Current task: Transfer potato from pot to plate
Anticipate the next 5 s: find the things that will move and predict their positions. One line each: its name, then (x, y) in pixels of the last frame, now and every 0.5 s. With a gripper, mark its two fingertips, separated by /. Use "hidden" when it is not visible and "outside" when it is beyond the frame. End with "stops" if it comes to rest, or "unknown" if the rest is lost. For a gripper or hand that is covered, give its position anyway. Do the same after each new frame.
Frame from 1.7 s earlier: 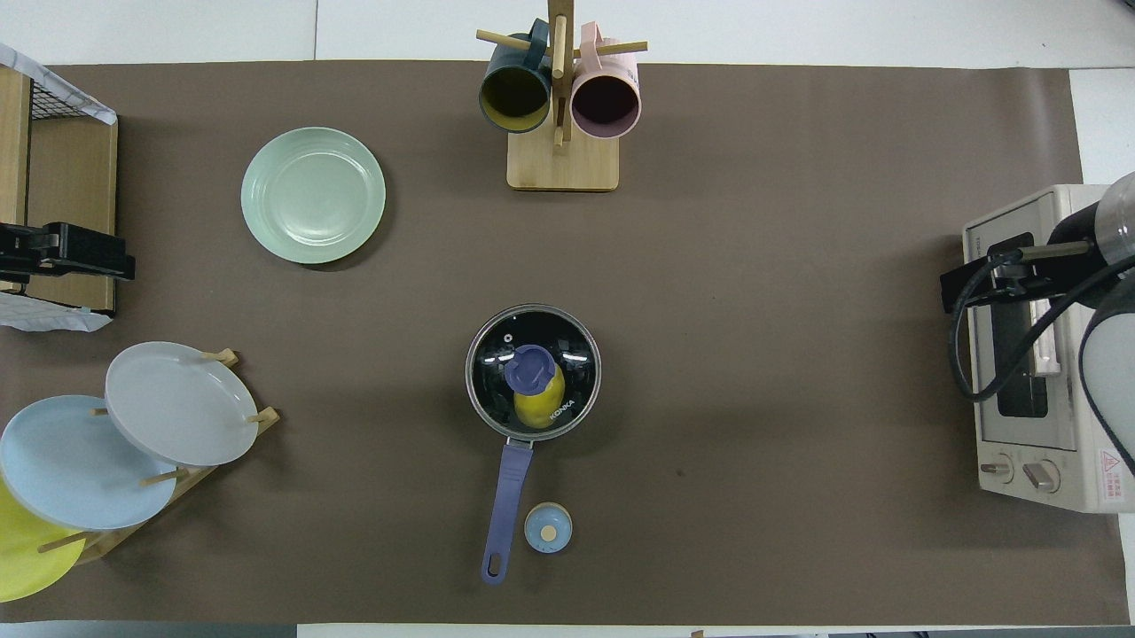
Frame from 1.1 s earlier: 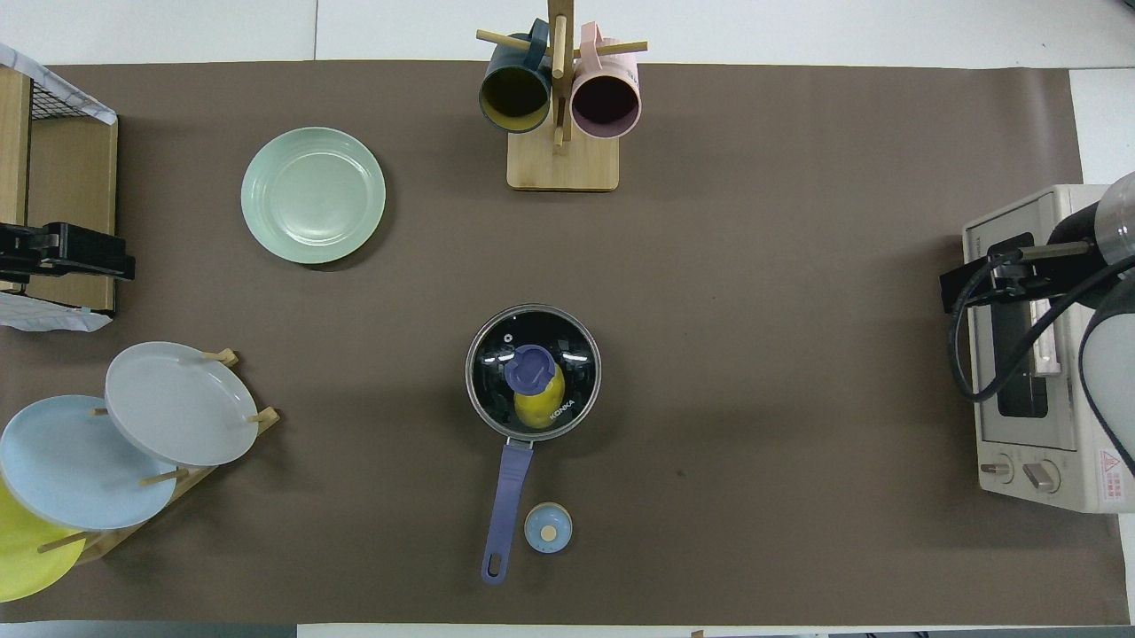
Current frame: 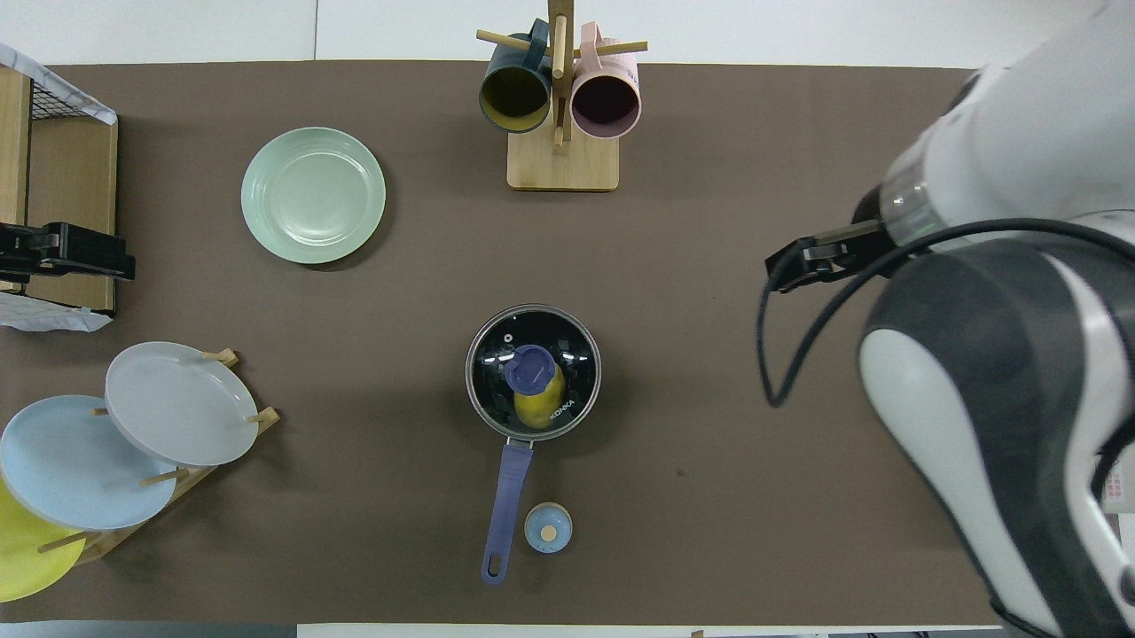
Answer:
glass lid with blue knob: (532, 370) (532, 370) (532, 370) hidden hidden (553, 345) (719, 270) (852, 264) (860, 299) (854, 305) (851, 307)
robot's left gripper: (123, 265)/(25, 270) (123, 265)/(25, 270) (123, 265)/(25, 270) (123, 265)/(25, 270) (123, 265)/(25, 270) (123, 265)/(25, 270) (125, 265)/(27, 269) (146, 274)/(49, 275) (378, 330)/(288, 334) (544, 376)/(475, 380) (562, 388)/(496, 394)
robot's right gripper: (833, 264)/(742, 284) (611, 307)/(529, 323) (557, 348)/(486, 367) (560, 350)/(492, 369) (550, 352)/(505, 365) (583, 321)/(534, 334) (753, 240)/(704, 259) (877, 238)/(836, 258) (883, 282)/(845, 300) (893, 273)/(836, 300) (936, 241)/(860, 267)

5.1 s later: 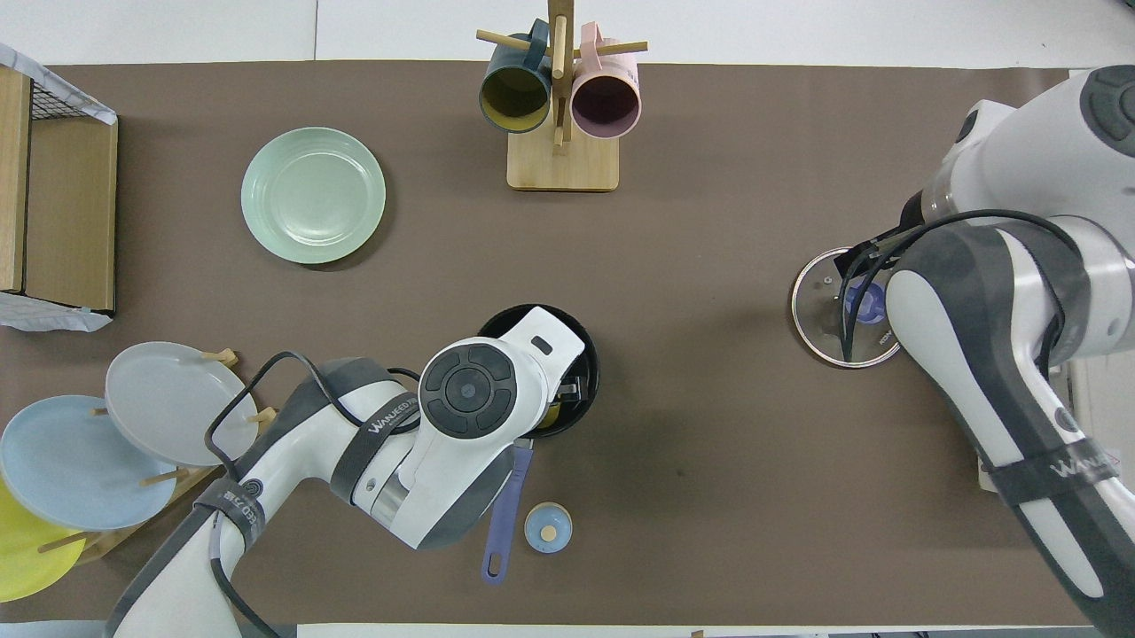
yellow potato: (539, 393) (539, 393) hidden (539, 393) (447, 317) (305, 239) (312, 231) (316, 229) (314, 223) (312, 213) (312, 211)
robot's left gripper: (562, 384)/(497, 393) (570, 383)/(508, 394) (561, 385)/(519, 393) (566, 378)/(523, 390) (465, 289)/(417, 308) (325, 220)/(279, 232) (332, 217)/(290, 225) (336, 222)/(295, 229) (330, 210)/(288, 217) (332, 202)/(284, 209) (279, 181)/(206, 192)
robot's right gripper: (976, 251)/(890, 274) (1035, 295)/(938, 311) (1043, 280)/(945, 294) (1047, 276)/(949, 290) (1052, 274)/(952, 288) (1062, 278)/(962, 290) (1077, 279)/(976, 286) (1078, 279)/(976, 284) (1069, 280)/(969, 284) stops

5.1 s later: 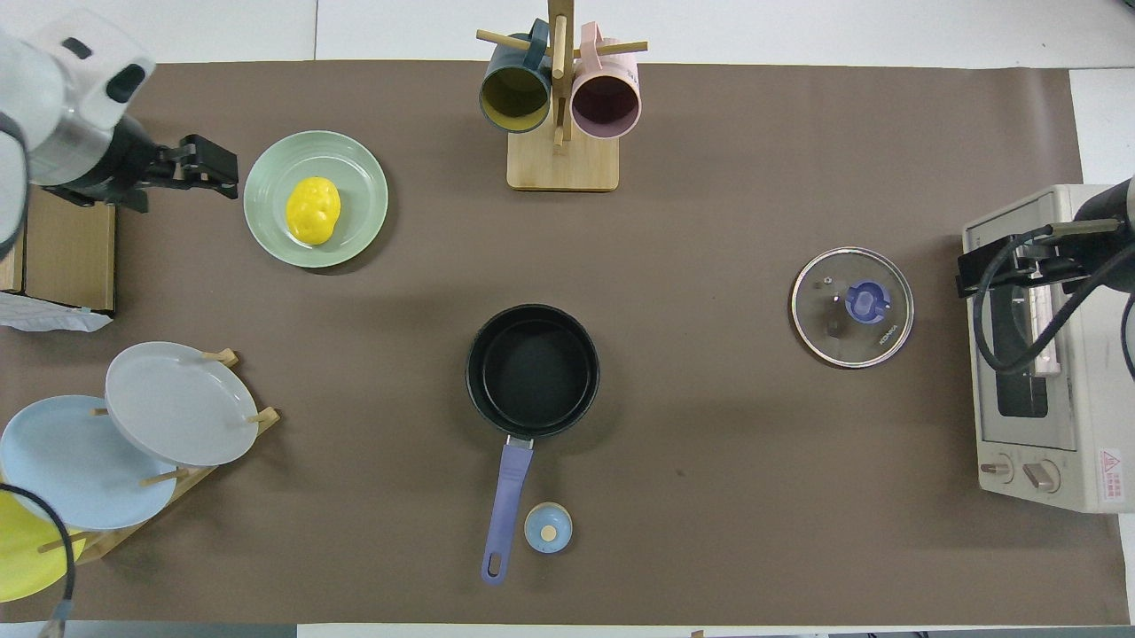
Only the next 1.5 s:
robot's left gripper: (229, 187)/(147, 200) (132, 258)/(29, 275) (148, 277)/(49, 290) (143, 275)/(43, 287)

